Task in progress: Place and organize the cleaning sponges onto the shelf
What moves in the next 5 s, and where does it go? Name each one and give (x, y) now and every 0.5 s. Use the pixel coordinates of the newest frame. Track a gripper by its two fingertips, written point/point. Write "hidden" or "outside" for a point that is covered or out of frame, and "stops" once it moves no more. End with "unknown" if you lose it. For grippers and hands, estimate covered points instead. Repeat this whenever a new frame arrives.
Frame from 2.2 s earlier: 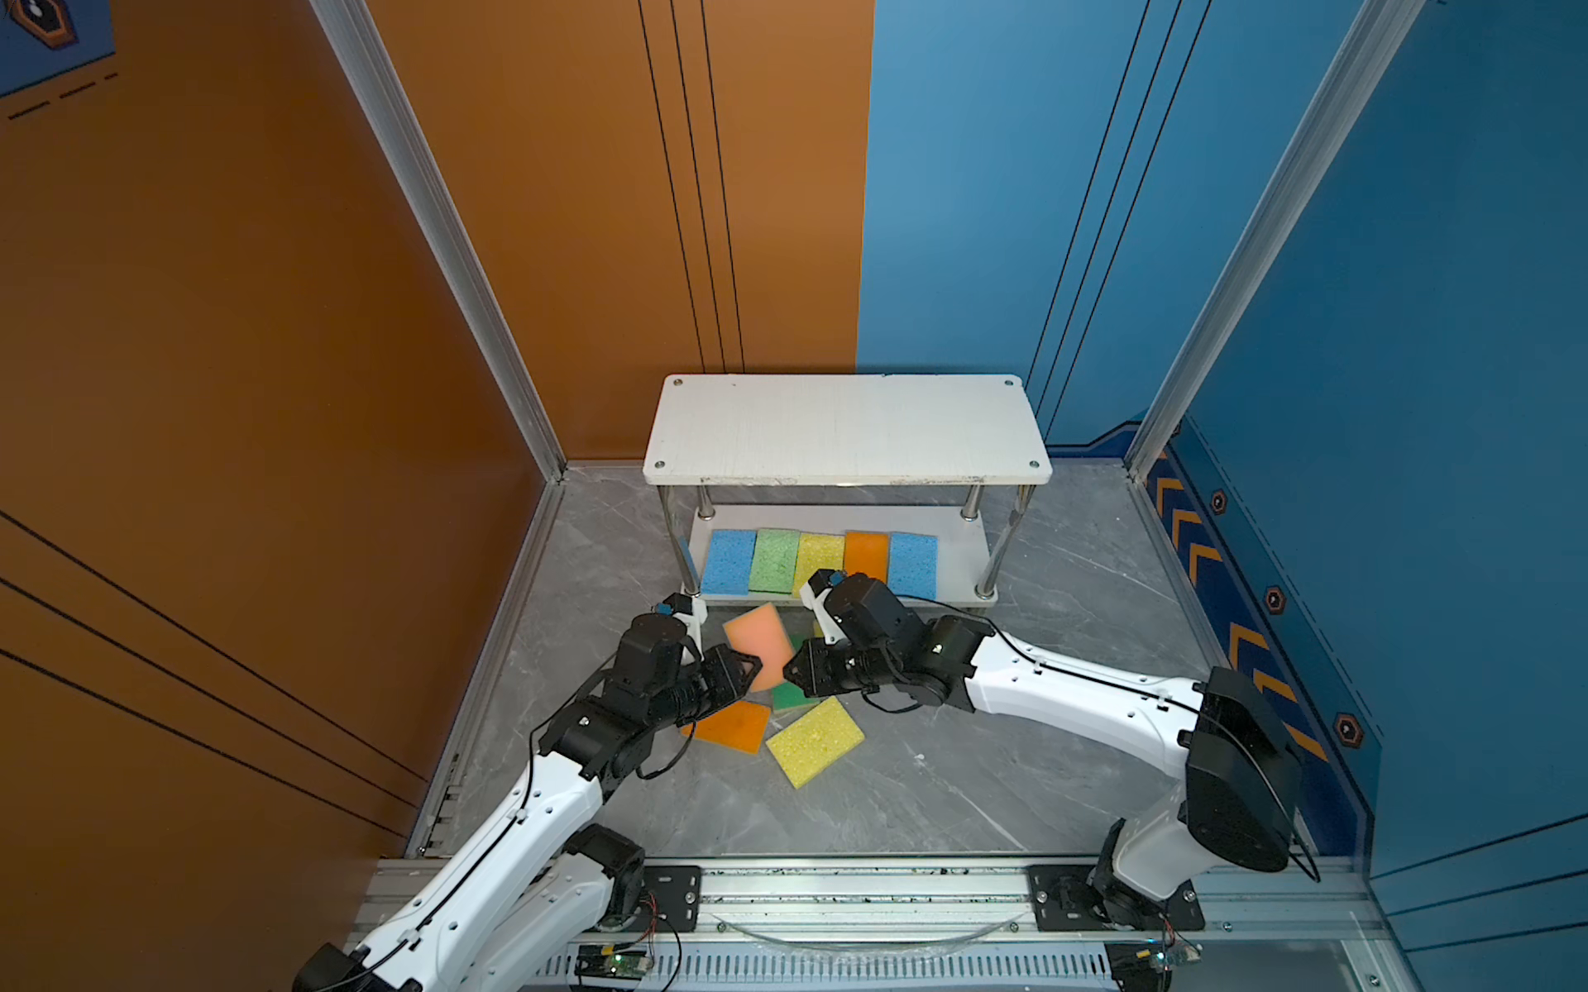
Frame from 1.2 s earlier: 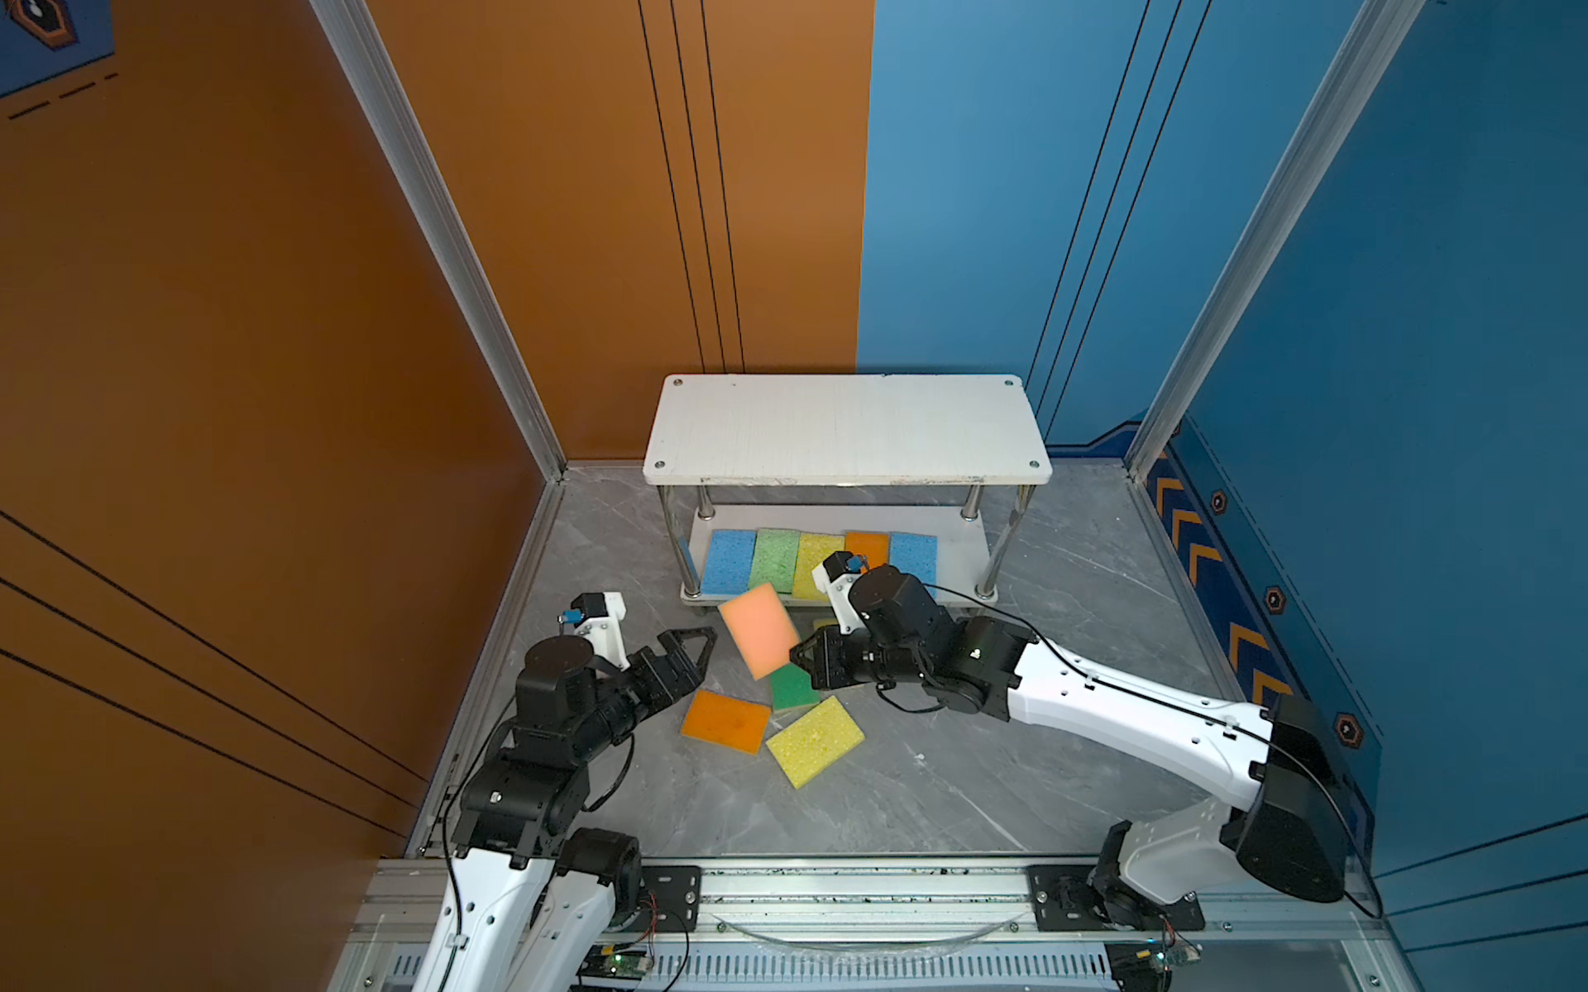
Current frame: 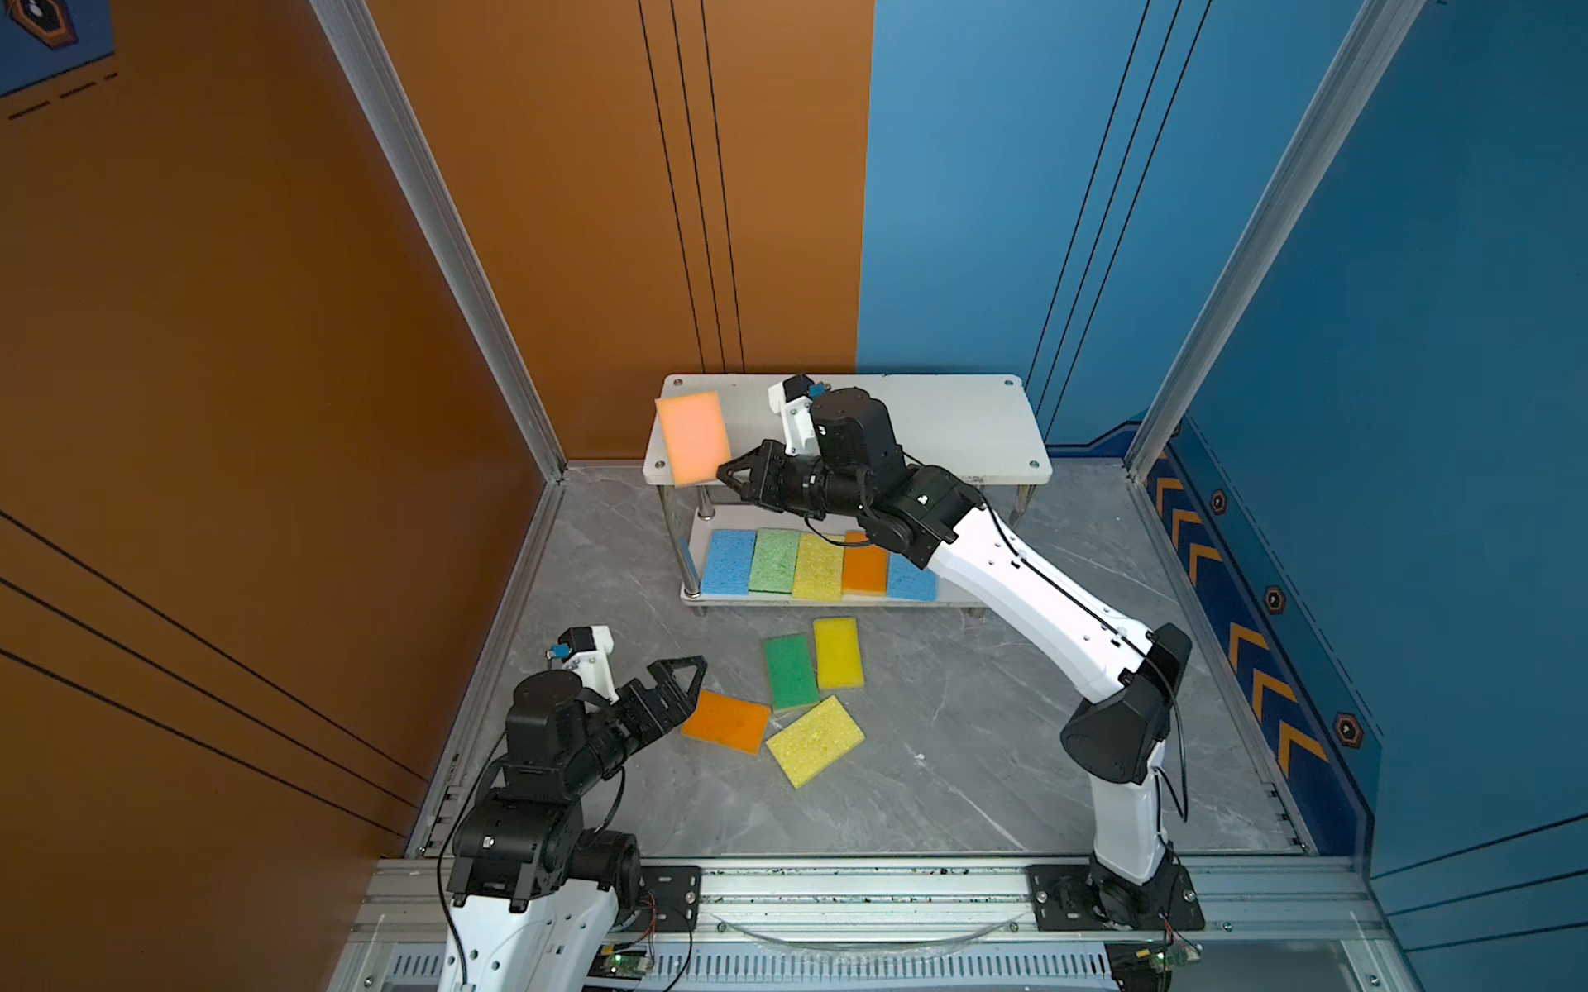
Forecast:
robot's left gripper: (659, 692)/(703, 662) (661, 692)/(705, 662) (636, 661)/(684, 629) (546, 537)/(596, 493) (576, 483)/(620, 442) (597, 460)/(641, 422) (612, 433)/(657, 398) (615, 433)/(660, 399) (553, 502)/(603, 462) (646, 689)/(692, 652) (707, 715)/(750, 683)
robot's right gripper: (721, 471)/(722, 471) (698, 457)/(711, 465) (693, 475)/(715, 486) (848, 530)/(871, 534) (957, 572)/(981, 578) (961, 576)/(985, 582) (960, 582)/(985, 589) (964, 583)/(989, 590) (930, 603)/(956, 608) (880, 671)/(911, 674) (861, 686)/(889, 687)

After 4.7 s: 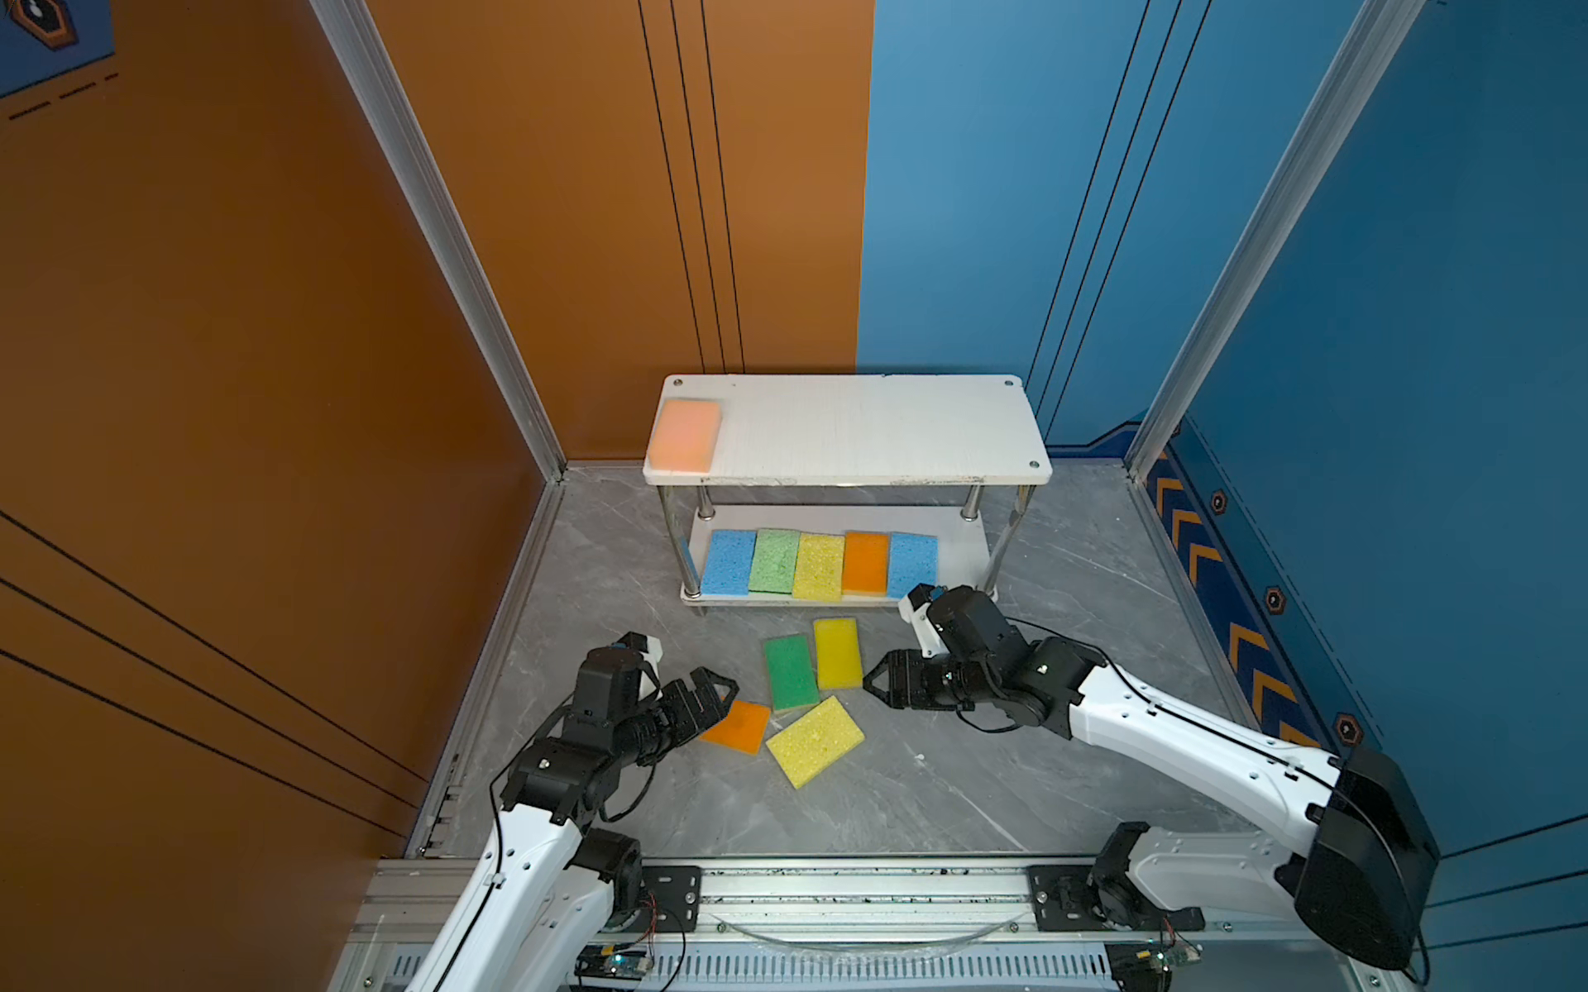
bright yellow sponge: (839, 652) (839, 652) (841, 653) (855, 656) (856, 652) (813, 669) (805, 672) (808, 672) (812, 666) (813, 634) (812, 557)
robot's left gripper: (688, 719)/(735, 686) (712, 701)/(752, 670) (704, 695)/(739, 661) (707, 696)/(741, 662) (760, 676)/(791, 656) (787, 658)/(804, 649) (797, 652)/(800, 650) (804, 650)/(806, 649) (807, 649)/(809, 648) (779, 642)/(796, 630) (688, 642)/(725, 631)
robot's right gripper: (865, 683)/(895, 685) (853, 688)/(879, 689) (847, 670)/(863, 671) (866, 676)/(867, 676) (877, 672)/(878, 672) (833, 688)/(834, 688) (823, 693)/(835, 692) (826, 689)/(838, 687) (833, 684)/(834, 684) (835, 671)/(835, 671) (837, 577)/(837, 577)

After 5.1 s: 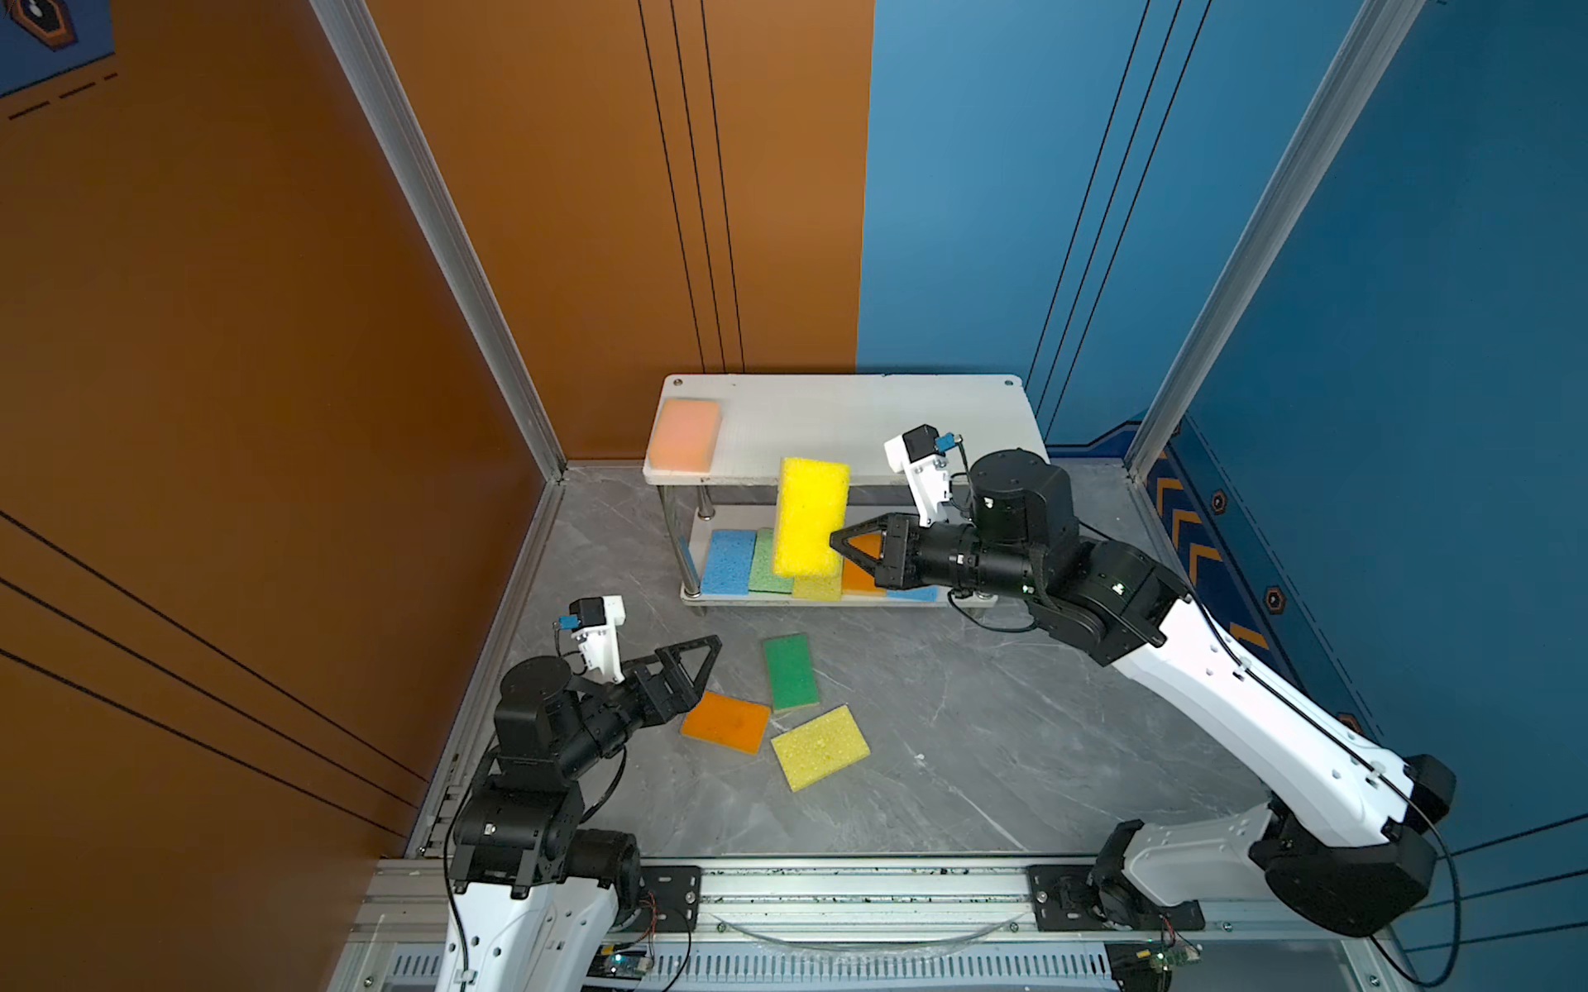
bright yellow sponge: (811, 518) (777, 432) (762, 407) (752, 414) (745, 432) stops
robot's left gripper: (676, 654)/(718, 641) (644, 667)/(701, 659) (639, 666)/(699, 660) (639, 666)/(699, 660) (639, 666)/(699, 660) (639, 666)/(699, 660) (639, 666)/(699, 660) (640, 666)/(700, 659) (642, 666)/(701, 658) (642, 666)/(702, 658) (660, 669)/(718, 663)
robot's right gripper: (833, 539)/(834, 539) (798, 456)/(798, 456) (780, 430)/(781, 430) (771, 437)/(771, 437) (768, 433)/(776, 437) (765, 431)/(779, 438) (761, 437)/(780, 445) (777, 442)/(802, 450) (828, 503)/(861, 503) (892, 597)/(933, 593) (899, 658)/(941, 656)

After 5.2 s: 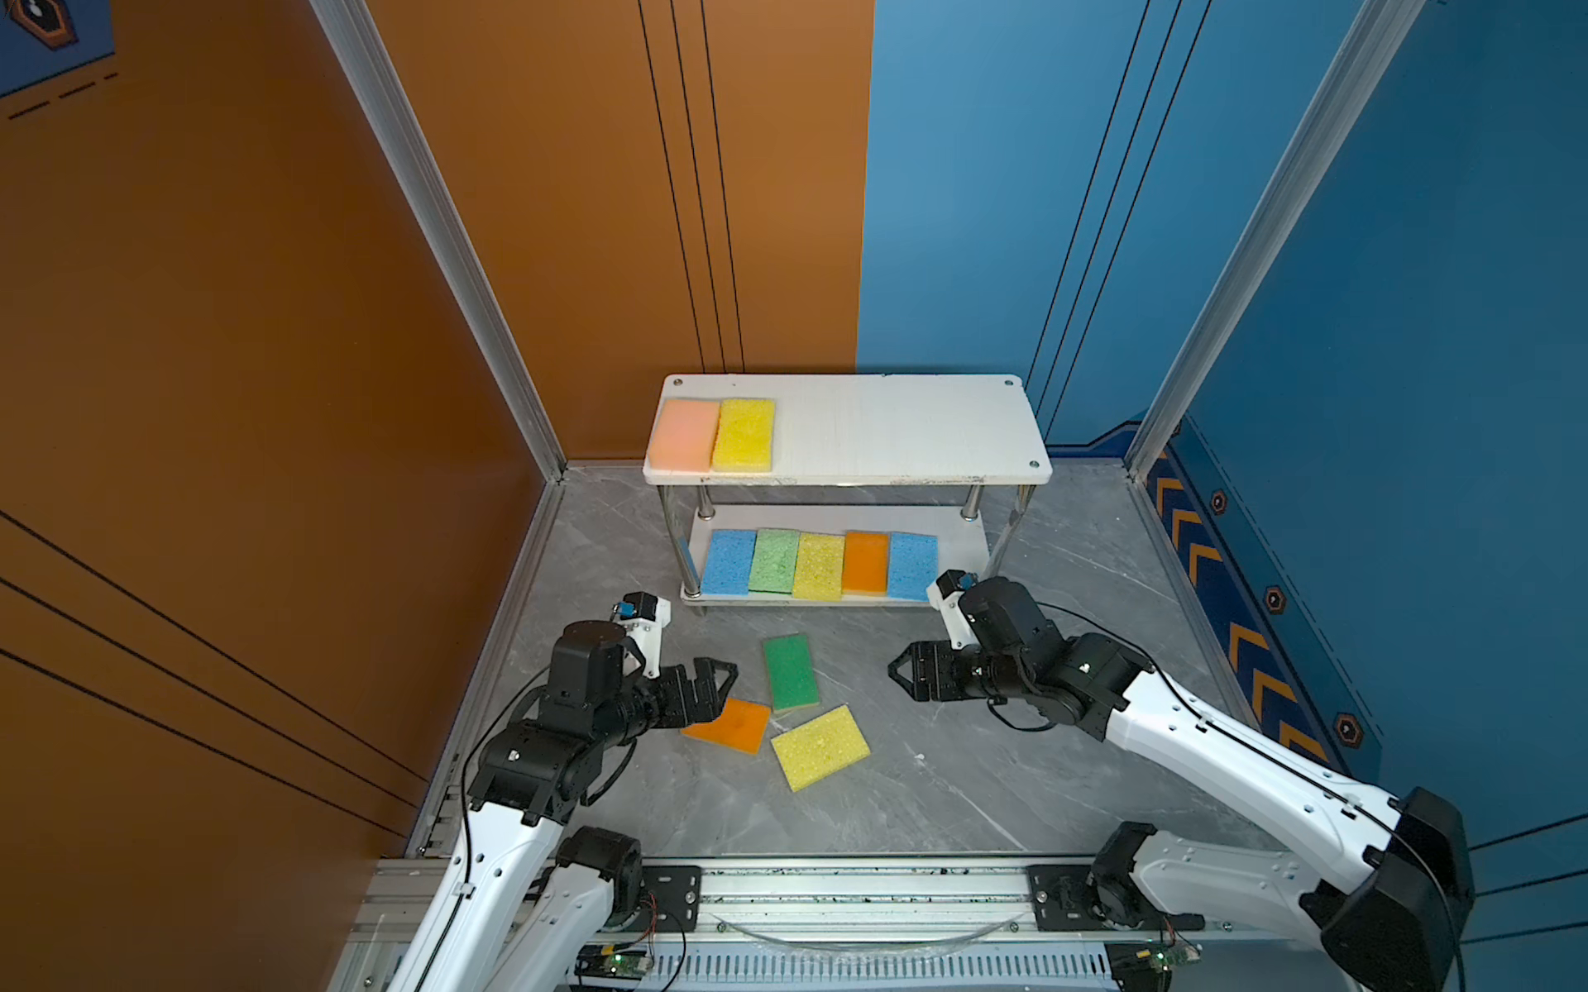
dark green sponge: (789, 670) (789, 670) (789, 670) (789, 670) (793, 670) (800, 668) (807, 658) (813, 651) (820, 654) stops
robot's left gripper: (678, 676)/(736, 671) (713, 706)/(769, 693) (743, 693)/(792, 681) (762, 675)/(800, 668) (770, 678)/(800, 673) (785, 674)/(793, 672) (791, 663)/(793, 662) (796, 658)/(797, 658) (805, 659)/(806, 659) stops
robot's right gripper: (890, 671)/(931, 669) (876, 692)/(916, 691) (873, 699)/(913, 698) (886, 697)/(925, 697) (886, 698)/(926, 698) (885, 697)/(927, 699) (882, 695)/(924, 696) (859, 684)/(896, 687) (838, 689)/(865, 690) (835, 694)/(848, 694) (841, 692)/(842, 692)

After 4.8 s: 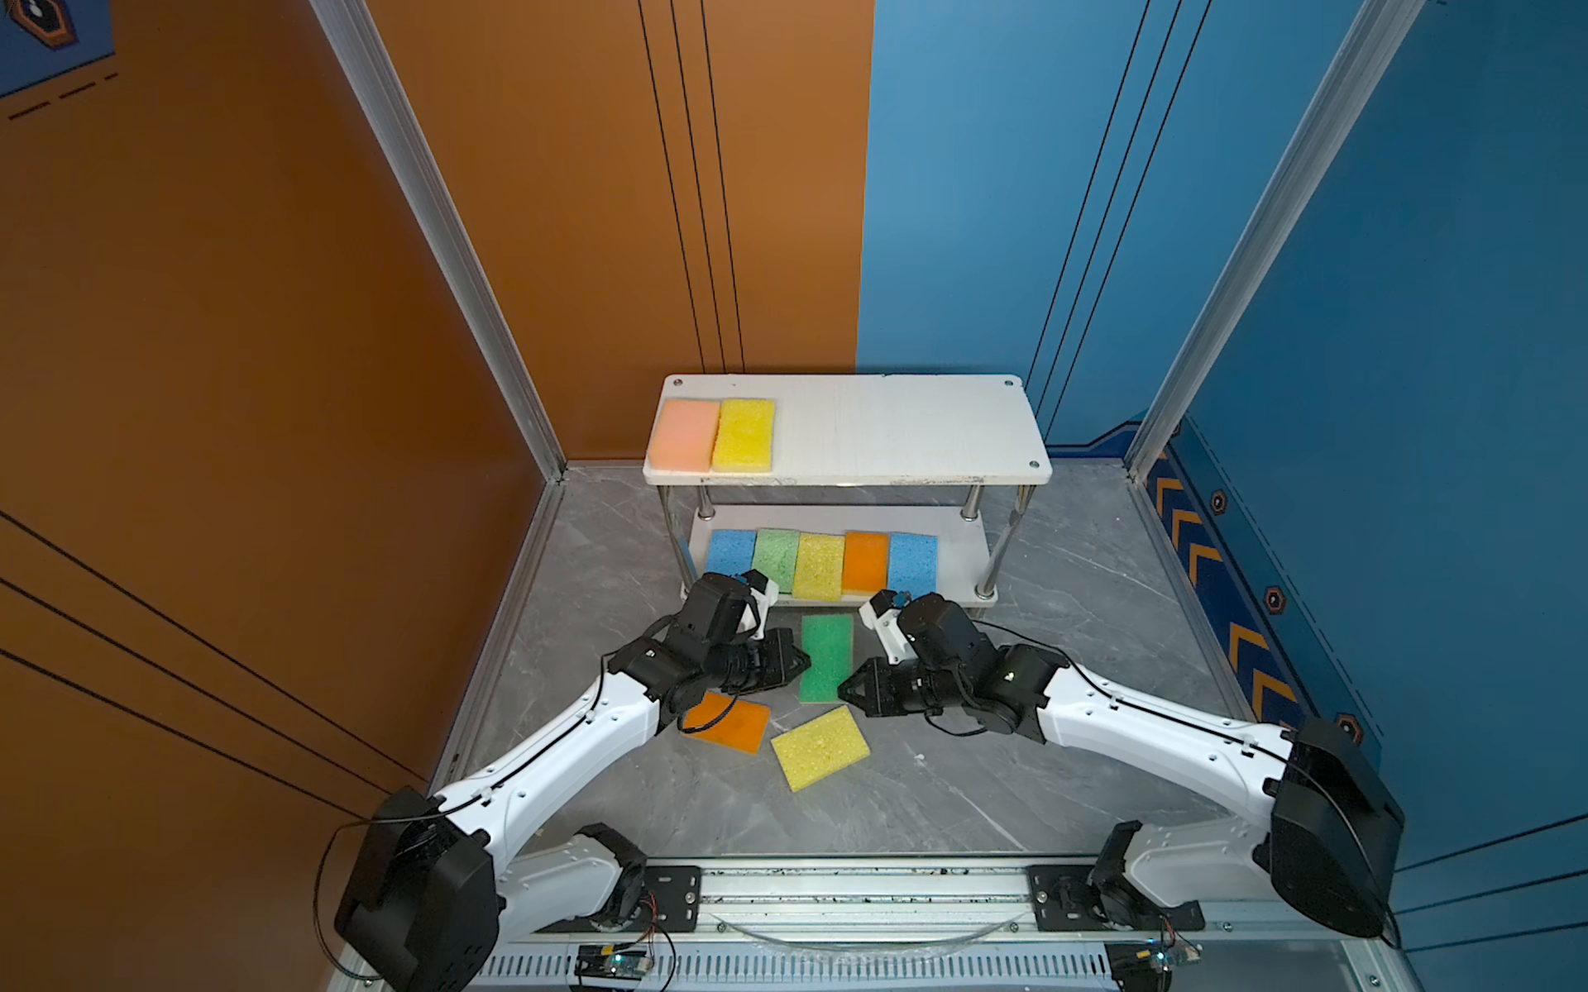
dark green sponge: (826, 657) (826, 657) (837, 649) (855, 594) (861, 490) (844, 396) (816, 388) (809, 402) (806, 409) (803, 418) (801, 424)
robot's left gripper: (809, 662)/(810, 662) (805, 662)/(812, 660) (750, 640)/(773, 631) (702, 650)/(727, 638) (665, 654)/(695, 641) stops
robot's right gripper: (839, 693)/(844, 693) (841, 692)/(842, 692) (853, 686)/(854, 686) (875, 644)/(875, 643) (884, 532)/(885, 532) (860, 443)/(861, 443) (830, 432)/(831, 432) (825, 442)/(825, 442) (822, 449)/(823, 449) stops

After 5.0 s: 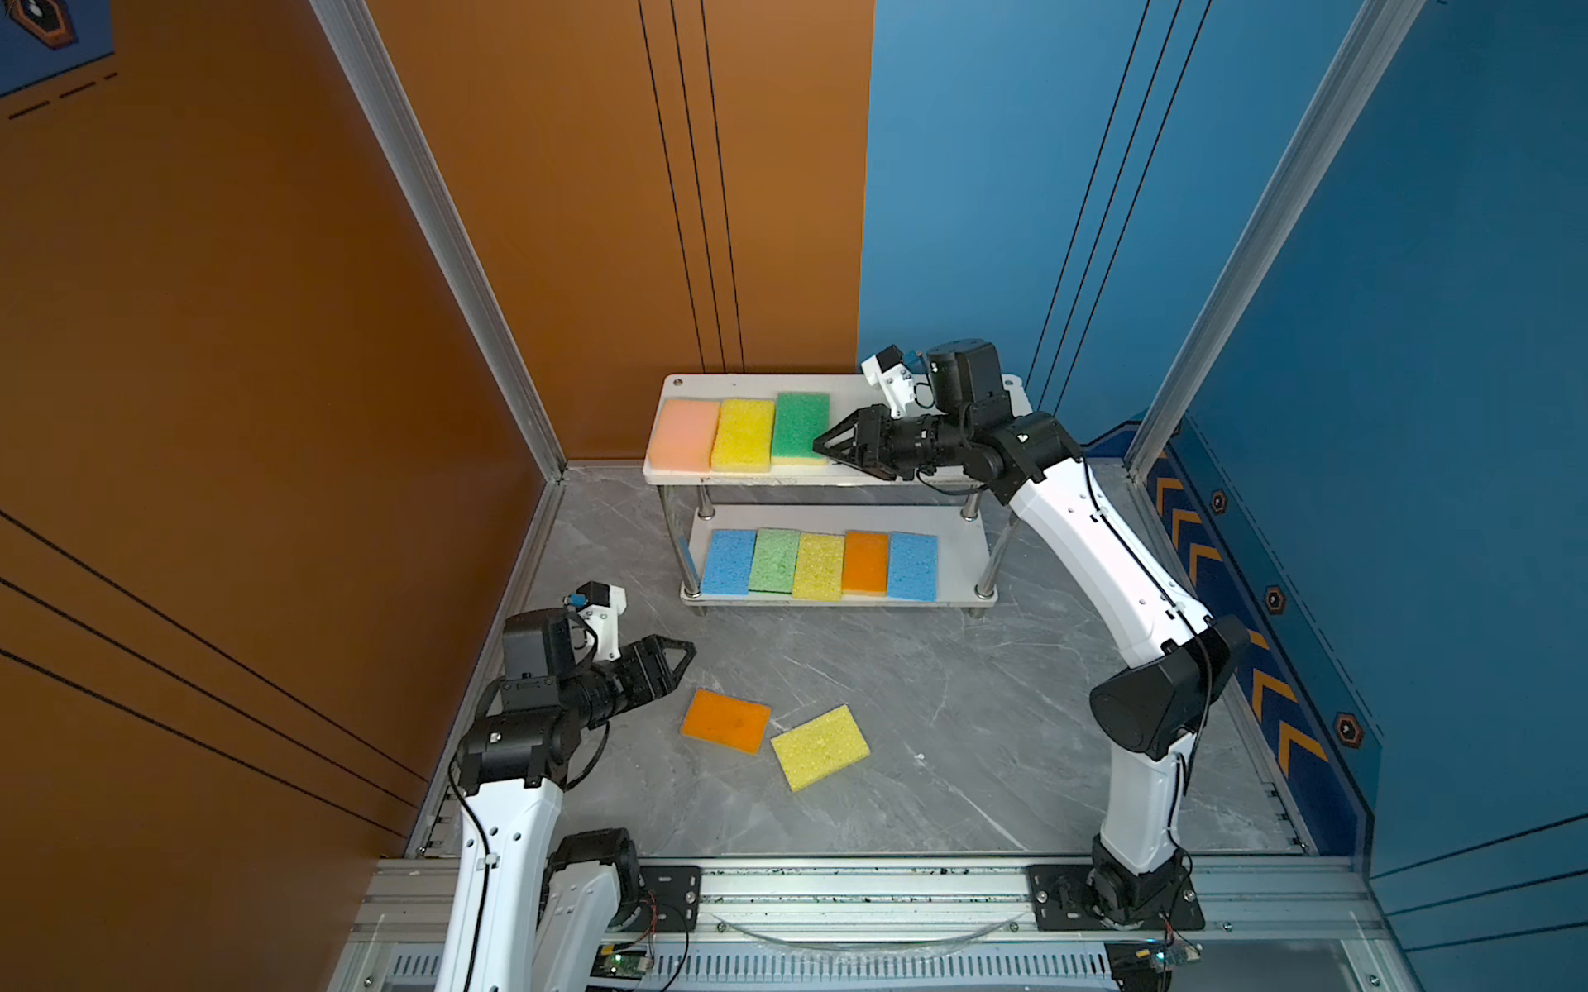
robot's left gripper: (663, 662)/(693, 649) (663, 662)/(693, 649) (663, 662)/(701, 647) (718, 683)/(760, 677) (738, 693)/(781, 683) (753, 697)/(797, 687) (778, 712)/(814, 708) (802, 714)/(834, 714) (796, 712)/(831, 713) (797, 714)/(830, 715) (805, 725)/(831, 727)
robot's right gripper: (817, 445)/(831, 453) (830, 449)/(850, 459) (853, 576)/(885, 577) (846, 765)/(884, 765) (812, 774)/(850, 777) (826, 728)/(862, 737) (848, 689)/(881, 700) (880, 684)/(912, 697) stops

